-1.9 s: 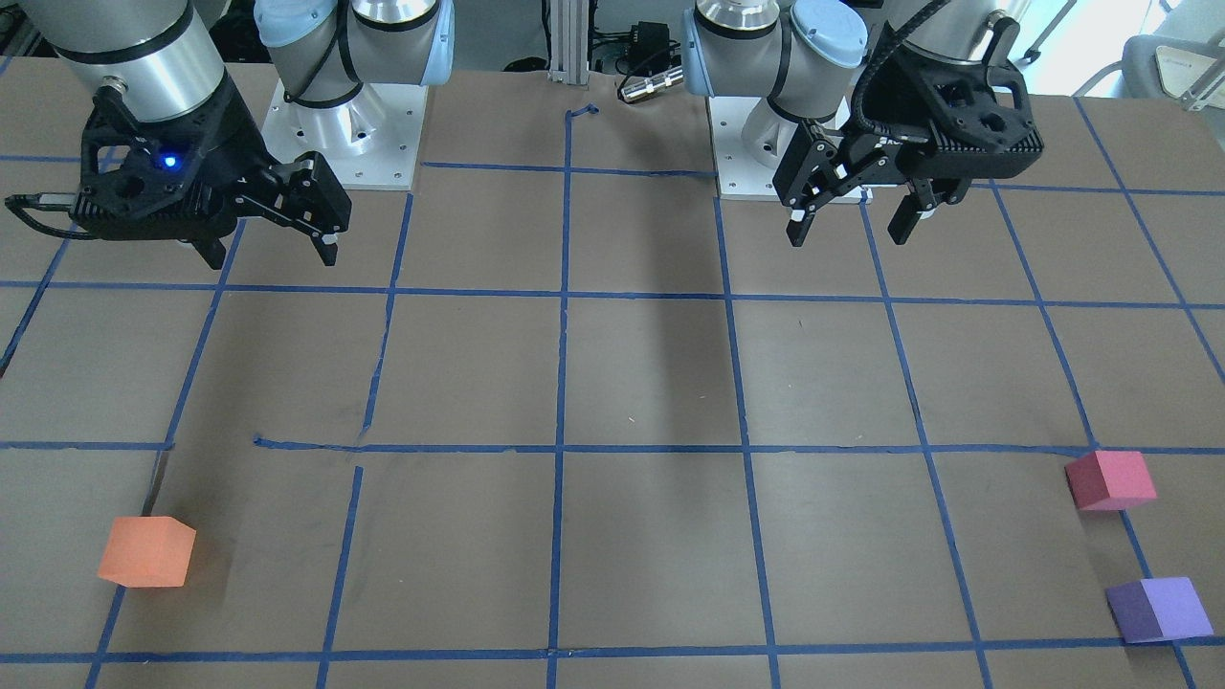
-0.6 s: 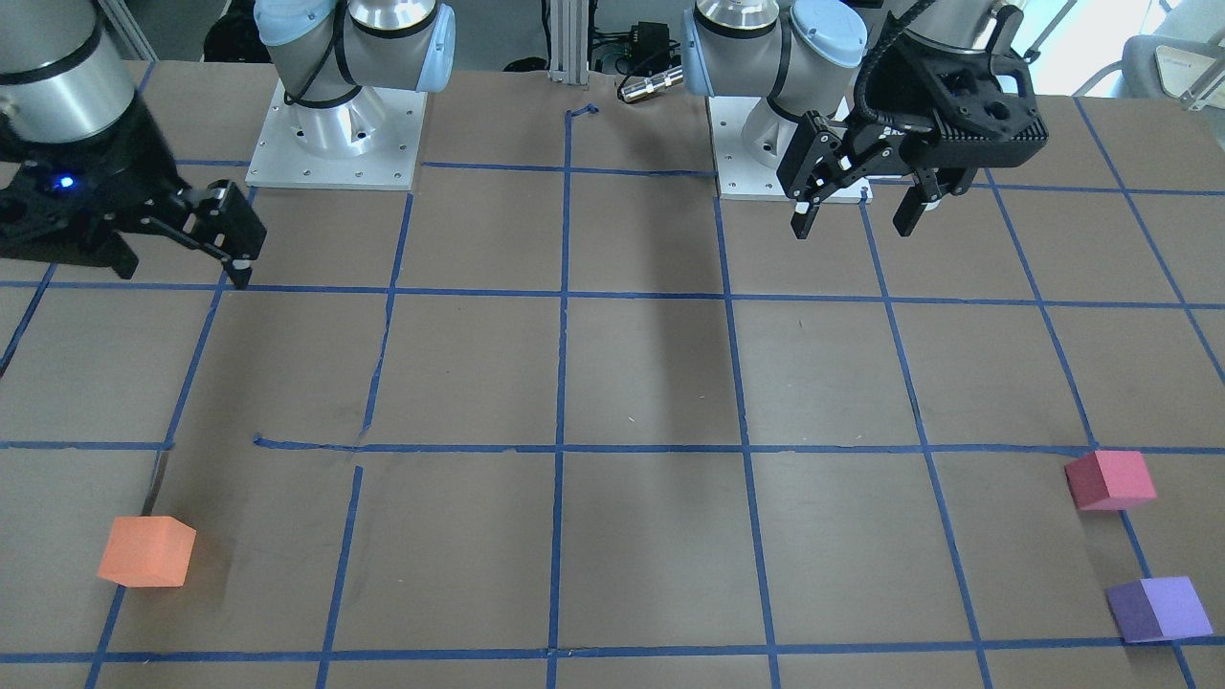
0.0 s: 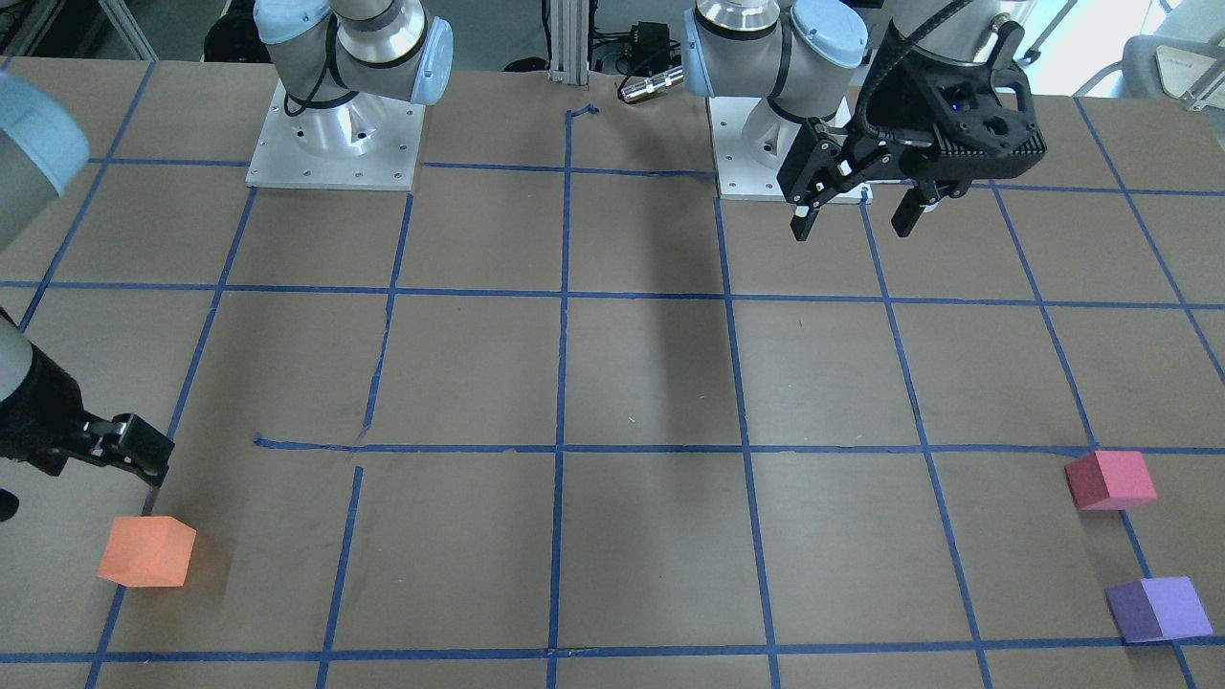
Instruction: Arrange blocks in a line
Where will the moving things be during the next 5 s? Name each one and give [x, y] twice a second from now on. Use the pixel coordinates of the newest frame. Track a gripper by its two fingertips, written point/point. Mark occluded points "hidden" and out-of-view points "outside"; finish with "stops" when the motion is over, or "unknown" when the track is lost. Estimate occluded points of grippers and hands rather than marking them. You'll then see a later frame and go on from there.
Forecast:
orange block: [147, 551] [147, 551] [147, 551] [167, 549] [253, 538] [316, 530] hidden hidden hidden hidden [586, 492]
robot's left gripper: [892, 231]/[800, 235] [889, 218]/[797, 221] [893, 211]/[799, 213] [887, 212]/[794, 214] [885, 213]/[793, 215] [885, 218]/[792, 219] [888, 220]/[796, 221] [888, 219]/[795, 220] [886, 221]/[794, 223] [889, 225]/[797, 227] [866, 319]/[773, 321]
robot's right gripper: [159, 479]/[66, 470] [178, 561]/[99, 555] [184, 558]/[105, 553] [177, 564]/[120, 561] [213, 557]/[164, 553] [406, 528]/[358, 522] [559, 505]/[515, 497] [604, 498]/[560, 492] [607, 496]/[560, 490] [590, 482]/[513, 476] [410, 426]/[318, 422]

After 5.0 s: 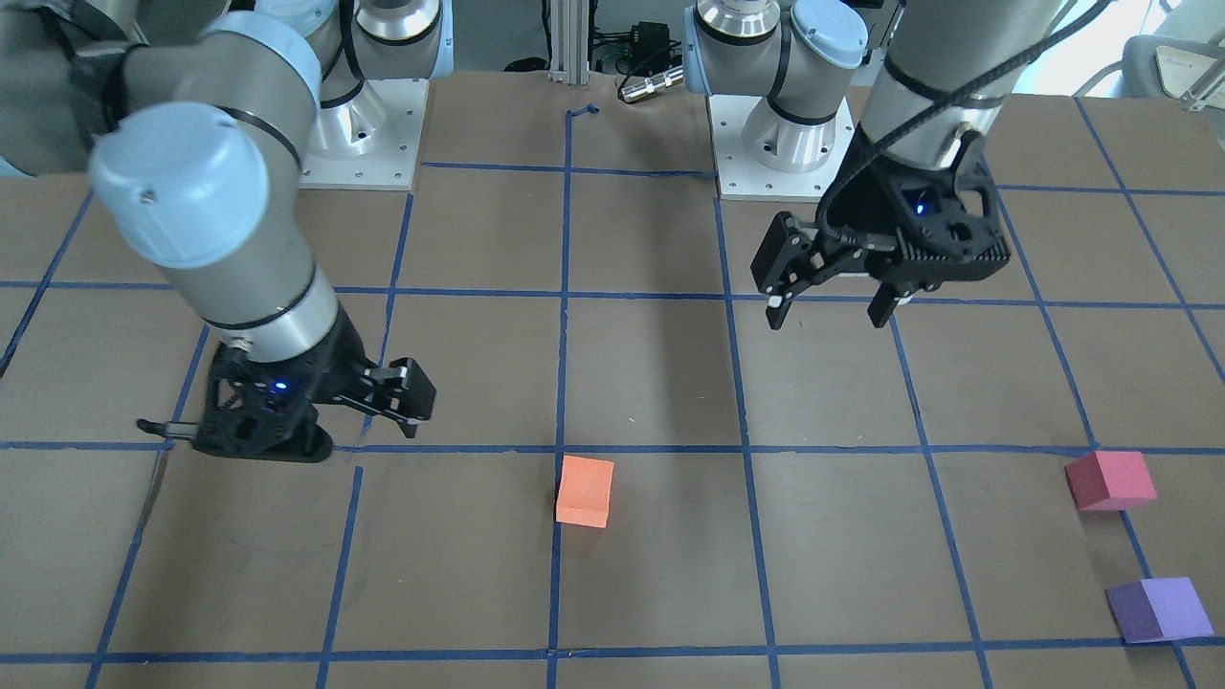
orange block: [586, 492] [586, 492] [586, 492] [586, 492] [588, 490] [591, 488] [660, 507] [844, 501] [1085, 476] [1177, 486] [1183, 509]
robot's left gripper: [866, 319]/[773, 321] [715, 450]/[628, 451] [625, 505]/[548, 503] [615, 510]/[541, 504] [619, 497]/[548, 490] [614, 490]/[568, 487] [645, 496]/[603, 501] [858, 508]/[818, 526] [1091, 463]/[1051, 480] [1203, 468]/[1163, 480] [1215, 513]/[1178, 523]
robot's right gripper: [410, 426]/[318, 422] [250, 312]/[146, 310] [276, 268]/[164, 263] [317, 262]/[208, 258] [326, 273]/[225, 271] [334, 281]/[235, 281] stops

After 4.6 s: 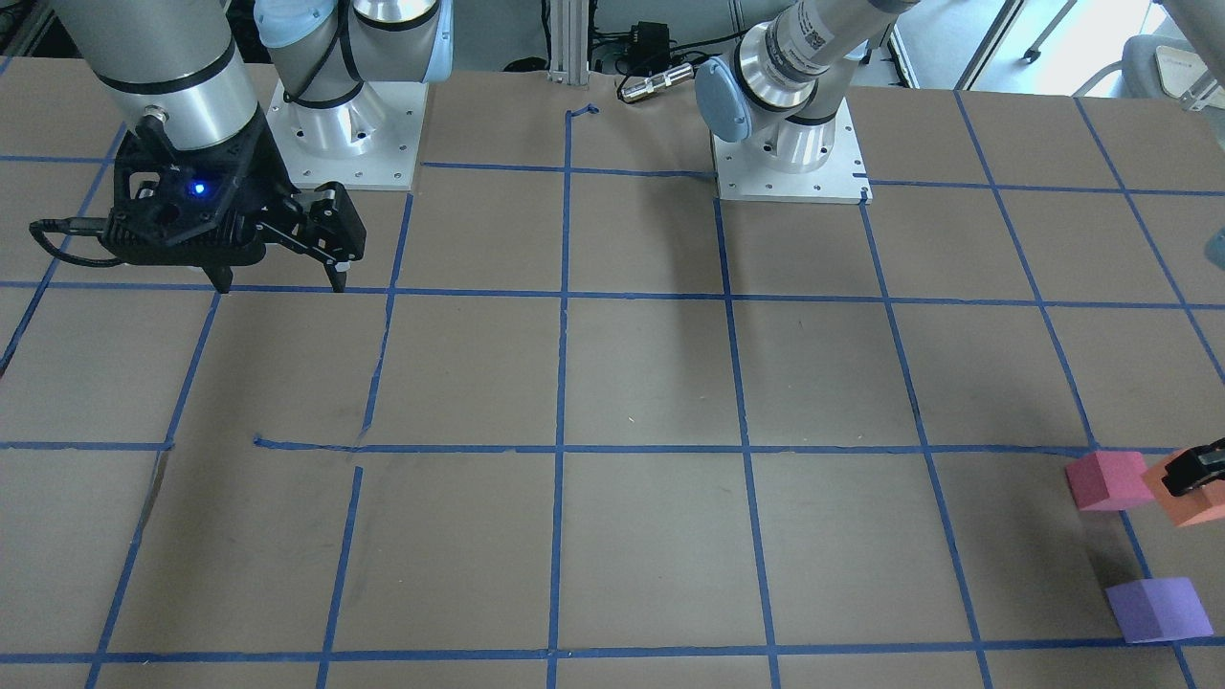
orange block: [1191, 488] [1182, 514] [1173, 538] [1164, 536] [1156, 535] [1150, 535] [1145, 538] [1137, 538] stops
robot's left gripper: [1211, 476]/[1171, 487] [1213, 519]/[1176, 529] [1186, 529]/[1149, 536] [1169, 525]/[1132, 530] [1162, 524]/[1126, 529] [1161, 529]/[1124, 532] [1157, 532]/[1119, 534] [1146, 534]/[1109, 535] stops

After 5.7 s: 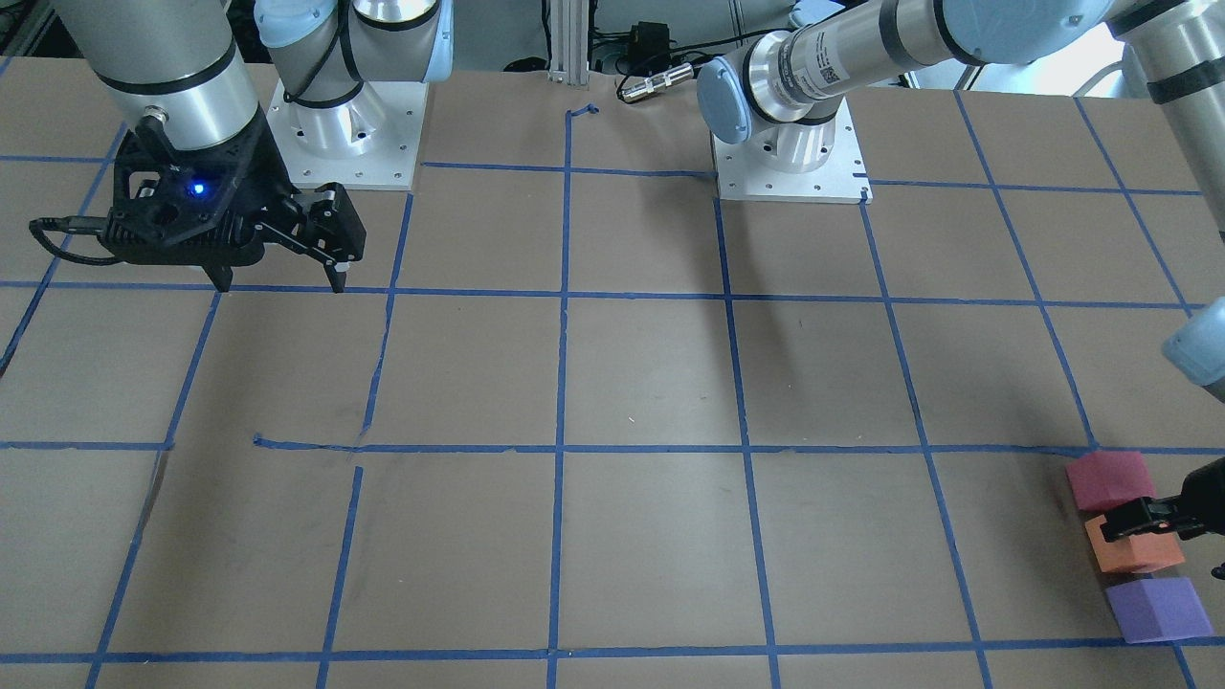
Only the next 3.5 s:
robot's left gripper: [1173, 532]/[1105, 534] [1178, 483]/[1102, 484] [1124, 394]/[1034, 396] [940, 321]/[842, 313] [853, 272]/[754, 257] [847, 247]/[750, 243] [873, 220]/[776, 223] [872, 216]/[777, 223]

